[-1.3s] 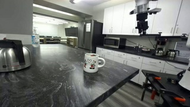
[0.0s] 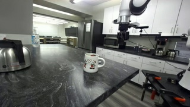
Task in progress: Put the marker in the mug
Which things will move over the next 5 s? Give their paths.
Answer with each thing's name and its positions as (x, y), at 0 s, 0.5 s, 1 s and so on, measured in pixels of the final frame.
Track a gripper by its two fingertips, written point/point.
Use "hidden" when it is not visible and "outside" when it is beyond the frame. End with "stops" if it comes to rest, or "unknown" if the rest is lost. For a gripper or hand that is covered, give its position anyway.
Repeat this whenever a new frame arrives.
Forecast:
marker with orange cap: hidden hidden hidden hidden hidden (103, 56) (105, 51) (105, 48) (104, 46) (98, 49) (92, 50)
gripper: (119, 44)/(124, 45) (108, 50)/(112, 52) (101, 55)/(104, 58) (97, 61)/(98, 63) (96, 62)/(97, 62) (104, 56)/(104, 57) (108, 49)/(109, 49) (109, 43)/(111, 44) (105, 43)/(108, 44) (99, 46)/(101, 47) (93, 46)/(95, 47)

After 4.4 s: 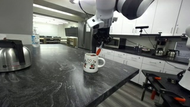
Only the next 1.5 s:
marker with orange cap: (100, 49) (93, 49) (92, 53) (92, 58)
gripper: (101, 46)/(103, 46) (93, 46)/(96, 47) (89, 47)/(95, 49) (91, 40)/(101, 44)

